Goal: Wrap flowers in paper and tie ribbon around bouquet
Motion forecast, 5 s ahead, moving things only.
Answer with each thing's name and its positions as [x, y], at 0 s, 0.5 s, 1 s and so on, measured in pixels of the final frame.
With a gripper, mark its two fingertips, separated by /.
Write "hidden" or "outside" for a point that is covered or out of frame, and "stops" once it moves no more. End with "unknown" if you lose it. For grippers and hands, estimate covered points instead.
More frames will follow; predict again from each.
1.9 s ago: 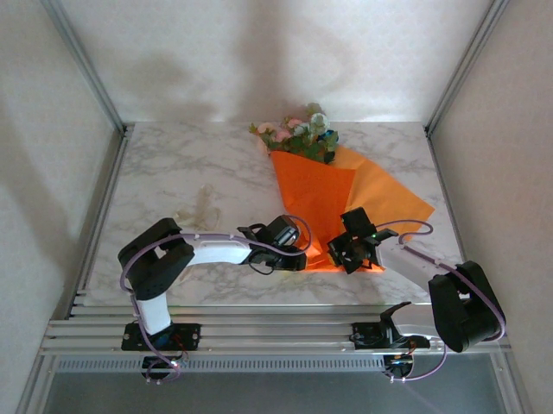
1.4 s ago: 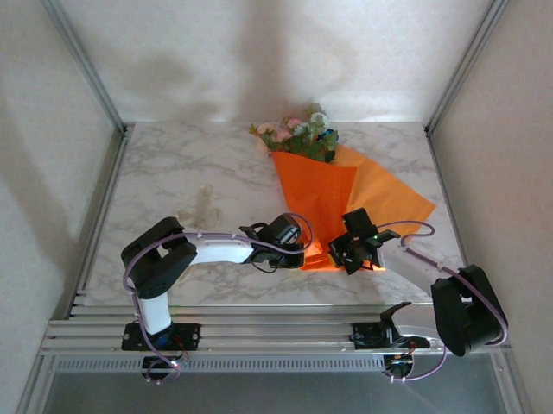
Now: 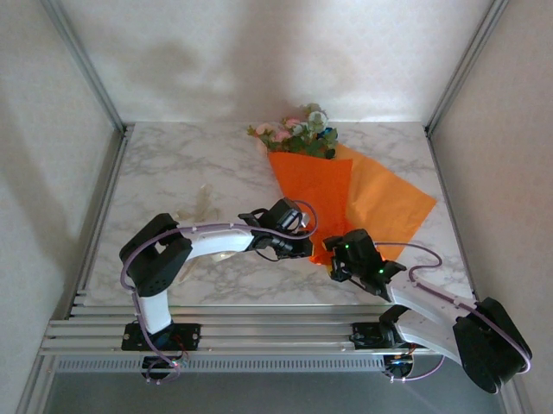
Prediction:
robot's left gripper: [311, 254]/[311, 254] [313, 253]/[313, 253] [311, 254]/[311, 254] [279, 221]/[291, 213] [285, 201]/[295, 195] [291, 184]/[291, 184] [292, 180]/[292, 180] [270, 189]/[283, 184] [290, 242]/[301, 234] [302, 244]/[310, 236] [304, 238]/[309, 233]
robot's right gripper: [324, 245]/[327, 263] [319, 247]/[321, 263] [318, 255]/[318, 256] [321, 257]/[321, 258] [321, 258]/[321, 258] [320, 259]/[320, 260] [318, 259]/[318, 260] [318, 263]/[318, 263] [320, 258]/[320, 258] stops

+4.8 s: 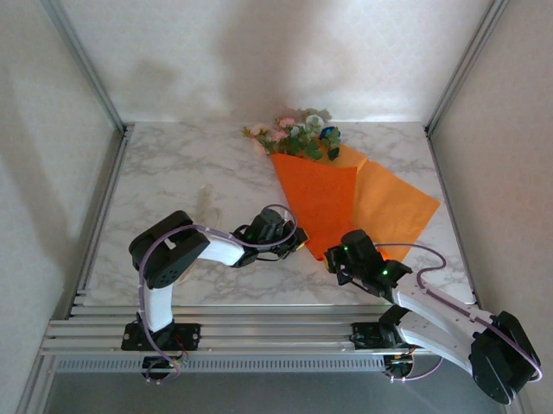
robot's left gripper: [308, 238]/[308, 238] [304, 219]/[304, 219] [298, 202]/[298, 202] [292, 192]/[292, 192] [288, 185]/[288, 185] [282, 174]/[282, 174] [277, 162]/[277, 162] [261, 184]/[269, 173] [308, 239]/[316, 231] [300, 245]/[312, 235] [305, 244]/[317, 233]

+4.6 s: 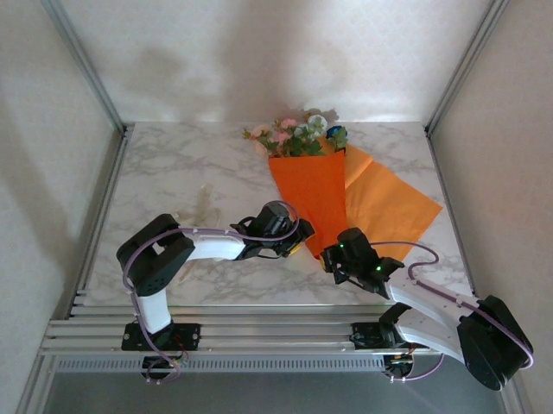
robot's left gripper: [300, 245]/[313, 234] [308, 241]/[320, 230] [307, 233]/[314, 227] [305, 227]/[305, 227] [306, 228]/[306, 228] [306, 229]/[306, 229] [300, 234]/[302, 233] [304, 253]/[311, 248] [302, 255]/[310, 249] [306, 259]/[312, 255] [297, 267]/[306, 262]
robot's right gripper: [321, 258]/[321, 258] [321, 257]/[321, 257] [321, 256]/[321, 257] [323, 243]/[324, 256] [322, 243]/[324, 263] [320, 250]/[322, 270] [319, 256]/[319, 258] [319, 256]/[319, 256] [319, 256]/[319, 256] [319, 256]/[319, 257] [316, 246]/[323, 267]

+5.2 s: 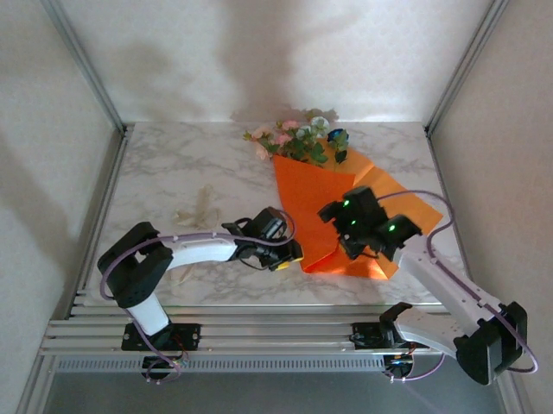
orange wrapping paper: [350, 209] [344, 208] [339, 207] [334, 206] stops
robot's left gripper: [289, 262]/[300, 257] [331, 234]/[338, 231] [332, 250]/[337, 249] [310, 237]/[316, 234] [302, 219]/[313, 214] [331, 214]/[339, 214] [330, 232]/[334, 232] [327, 210]/[336, 209] [313, 265]/[315, 266] [324, 265]/[325, 266] [322, 246]/[326, 247]
robot's right gripper: [323, 218]/[341, 243] [406, 207]/[421, 230] [406, 211]/[423, 228] [397, 209]/[397, 209] [397, 204]/[397, 204] [392, 197]/[393, 198] [382, 185]/[383, 185] [384, 186]/[385, 186] [389, 192]/[390, 192] stops

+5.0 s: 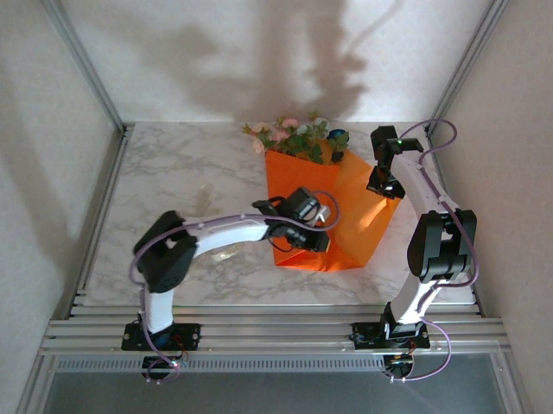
orange wrapping paper: [329, 207] [326, 206] [313, 205] [305, 206] [303, 207] [302, 208] [302, 208] [302, 208] [305, 206] stops
robot's left gripper: [322, 247]/[326, 248] [315, 244]/[318, 244] [318, 243]/[321, 243] [315, 241]/[319, 242] [307, 218]/[319, 218] [325, 224]/[342, 228] [318, 226]/[336, 231] [323, 231]/[340, 234] [325, 239]/[325, 239] stops
robot's right gripper: [388, 195]/[388, 196] [384, 187]/[385, 187] [341, 174]/[343, 175] [319, 174]/[322, 175] [308, 179]/[311, 180] [307, 180]/[310, 181] [310, 183]/[314, 184] [312, 181]/[315, 183] [312, 167]/[335, 177] [351, 163]/[375, 177] [381, 158]/[406, 178]

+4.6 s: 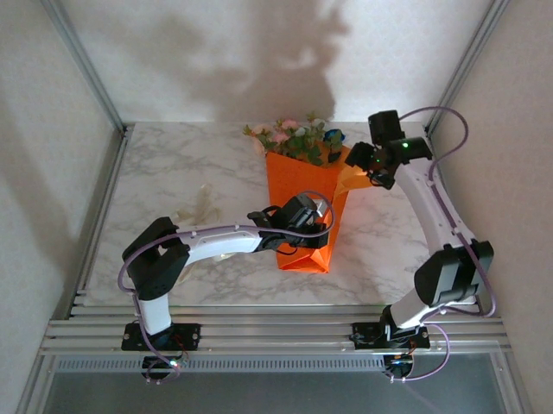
orange wrapping paper: [308, 204] [307, 204] [304, 203] [302, 202] [303, 202] [303, 203] [305, 204] [302, 204] [299, 205] stops
robot's left gripper: [327, 238]/[327, 238] [327, 238]/[327, 238] [308, 237]/[308, 237] [308, 236]/[308, 236] [310, 236]/[310, 236] [310, 237]/[310, 237] [302, 242]/[302, 242] [295, 243]/[295, 243] [284, 238]/[284, 238] [275, 234]/[275, 234] [271, 231]/[281, 232]
robot's right gripper: [356, 162]/[380, 177] [372, 162]/[396, 181] [353, 186]/[370, 200] [353, 176]/[367, 191] [354, 137]/[364, 157] [353, 156]/[353, 156] [359, 156]/[359, 157] [360, 153]/[375, 169] [359, 158]/[367, 171] [355, 182]/[367, 201] [363, 162]/[372, 179]

